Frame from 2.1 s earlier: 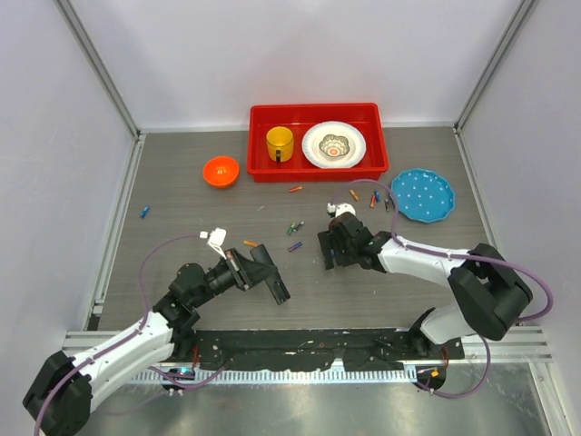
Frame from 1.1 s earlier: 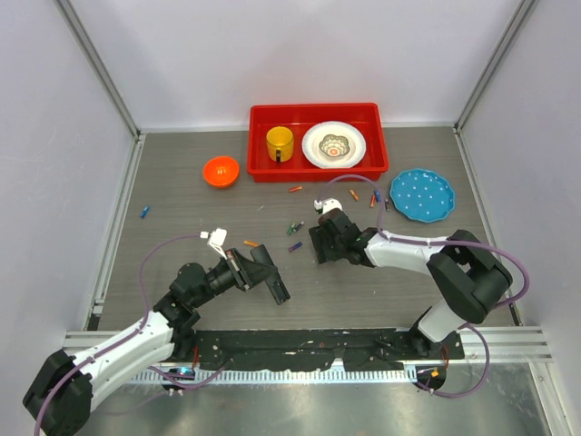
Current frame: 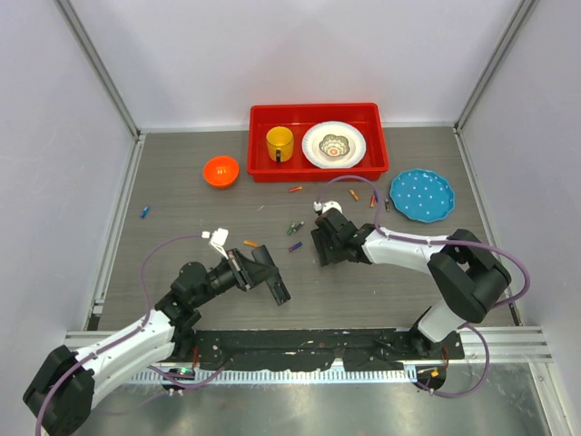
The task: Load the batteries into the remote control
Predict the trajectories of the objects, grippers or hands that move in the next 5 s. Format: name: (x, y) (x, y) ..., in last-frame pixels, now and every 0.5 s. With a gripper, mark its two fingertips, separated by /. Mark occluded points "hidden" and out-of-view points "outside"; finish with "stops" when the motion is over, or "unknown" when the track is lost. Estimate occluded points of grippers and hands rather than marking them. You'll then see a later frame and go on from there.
robot's right gripper: (323, 259)/(340, 252) (325, 257)/(339, 253) (336, 257)/(349, 261) (345, 249)/(355, 257) (384, 232)/(400, 242) (391, 254)/(406, 264) (395, 263)/(403, 268) (384, 259)/(385, 260) (353, 258)/(354, 258) (345, 256)/(358, 255) (343, 254)/(349, 253)

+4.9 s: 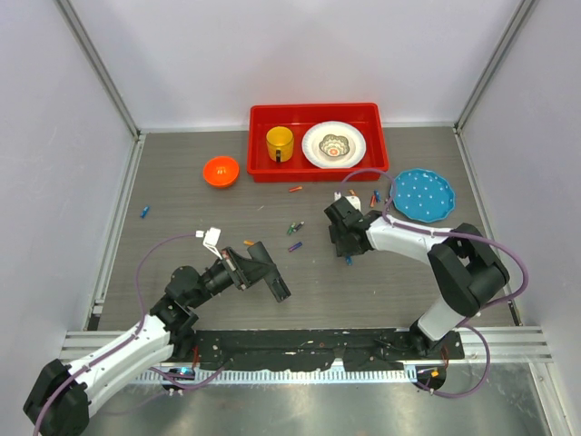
black remote control: (270, 272) (271, 273) (281, 266) (288, 262) (291, 262) (291, 261) (291, 260) (289, 259) stops
blue battery: (348, 260) (346, 264) (319, 274) (302, 280) hidden hidden hidden hidden hidden hidden hidden
robot's left gripper: (274, 264)/(275, 264) (275, 266)/(276, 266) (283, 262)/(284, 262) (295, 256)/(296, 255) (298, 255)/(298, 254) (298, 255)/(299, 254) (297, 251)/(297, 251) (295, 251)/(296, 251) stops
robot's right gripper: (343, 254)/(350, 253) (345, 257)/(346, 257) (296, 261)/(297, 260) (299, 266)/(300, 266) (299, 265)/(300, 264) (297, 266)/(298, 265) (297, 268)/(298, 267) (293, 270)/(294, 270) (290, 271)/(293, 270) stops

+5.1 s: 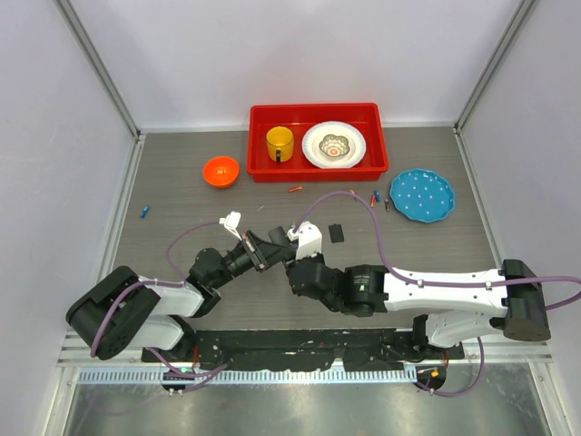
black remote control: (285, 256) (286, 254) (288, 252) (291, 248) stops
robot's left gripper: (293, 248)/(293, 248) (293, 248)/(293, 247) (293, 248)/(294, 247) (296, 237)/(296, 236) stops
robot's right gripper: (288, 272)/(297, 268) (283, 269)/(297, 263) (287, 259)/(311, 250) (300, 250)/(323, 255) (294, 250)/(311, 260) (296, 250)/(314, 260) (298, 254)/(317, 263) (295, 253)/(313, 265) (294, 252)/(310, 263) stops

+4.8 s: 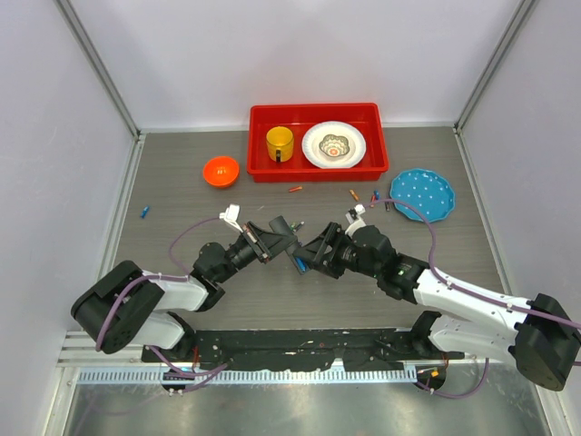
blue battery: (300, 263) (300, 263) (300, 263) (298, 263) (294, 263) (292, 262) stops
robot's right gripper: (295, 254)/(307, 263) (295, 253)/(305, 262) (296, 254)/(303, 260) (295, 254)/(302, 259) (290, 256)/(295, 259) (286, 260)/(296, 264) (287, 258)/(300, 263) (290, 254)/(303, 258) (295, 255)/(306, 258) (293, 253)/(302, 256) (293, 257)/(299, 258)

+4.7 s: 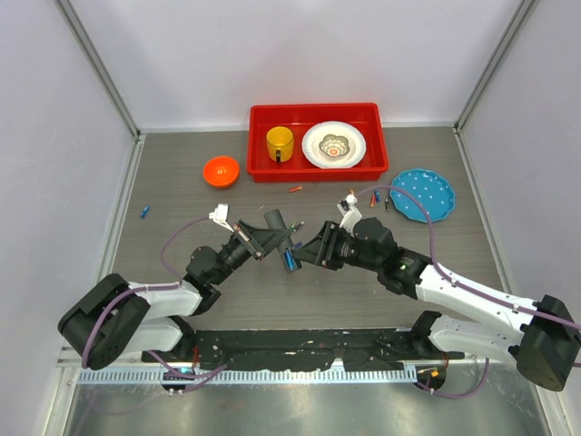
robot's right gripper: (294, 255)/(301, 257) (292, 258)/(297, 259) (294, 258)/(297, 259) (295, 260)/(298, 261) (291, 256)/(300, 259) (290, 253)/(299, 260) (288, 251)/(298, 259) stops

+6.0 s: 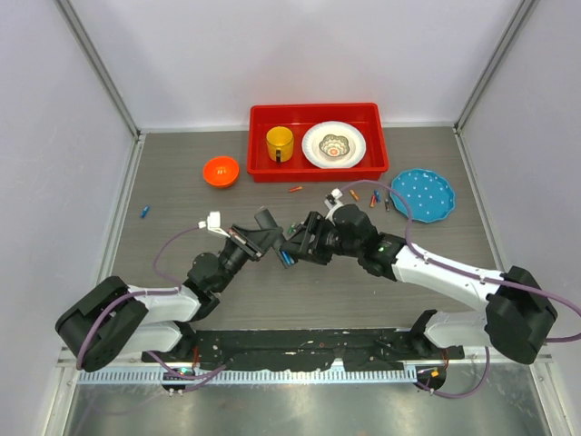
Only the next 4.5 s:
black remote control: (276, 237) (276, 236) (285, 241) (286, 244) stops
robot's left gripper: (279, 228)/(280, 227) (279, 226)/(279, 225) (290, 230)/(291, 229) stops
robot's right gripper: (282, 249)/(294, 255) (293, 232)/(310, 233) (282, 251)/(302, 240) (287, 253)/(305, 243) (284, 263)/(298, 254) (284, 263)/(296, 255) stops

